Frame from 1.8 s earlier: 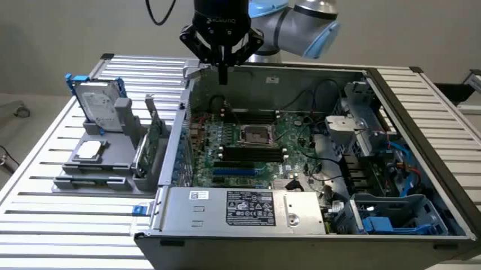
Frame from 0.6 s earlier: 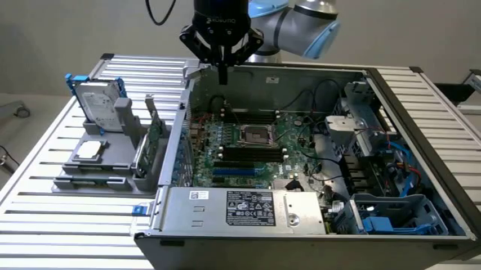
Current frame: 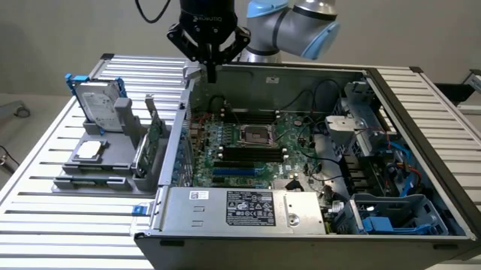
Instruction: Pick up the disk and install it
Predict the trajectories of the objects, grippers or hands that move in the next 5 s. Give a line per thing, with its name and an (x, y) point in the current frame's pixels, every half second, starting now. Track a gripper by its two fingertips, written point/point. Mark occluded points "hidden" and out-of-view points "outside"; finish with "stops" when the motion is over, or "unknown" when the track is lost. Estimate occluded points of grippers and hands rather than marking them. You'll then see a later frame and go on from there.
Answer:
gripper: (212, 81)/(211, 81) (199, 79)/(199, 79) (187, 78)/(187, 78) (174, 76)/(174, 76) (162, 74)/(162, 74) (151, 73)/(150, 73) (140, 71)/(139, 71) (130, 69)/(129, 69) (120, 68)/(120, 68) (113, 66)/(112, 66) (105, 65)/(105, 65)

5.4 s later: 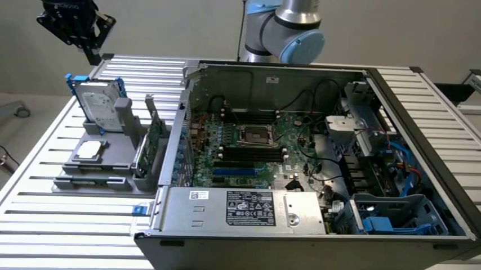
gripper: (98, 64)/(98, 64) (90, 63)/(89, 63) (82, 62)/(82, 62) (79, 62)/(79, 62) stops

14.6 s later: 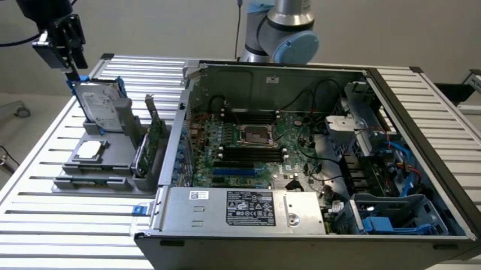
gripper: (83, 69)/(76, 81) (85, 72)/(78, 84) (86, 76)/(80, 88) (88, 79)/(82, 91) (89, 83)/(83, 94) (90, 86)/(84, 98) (90, 87)/(85, 99) stops

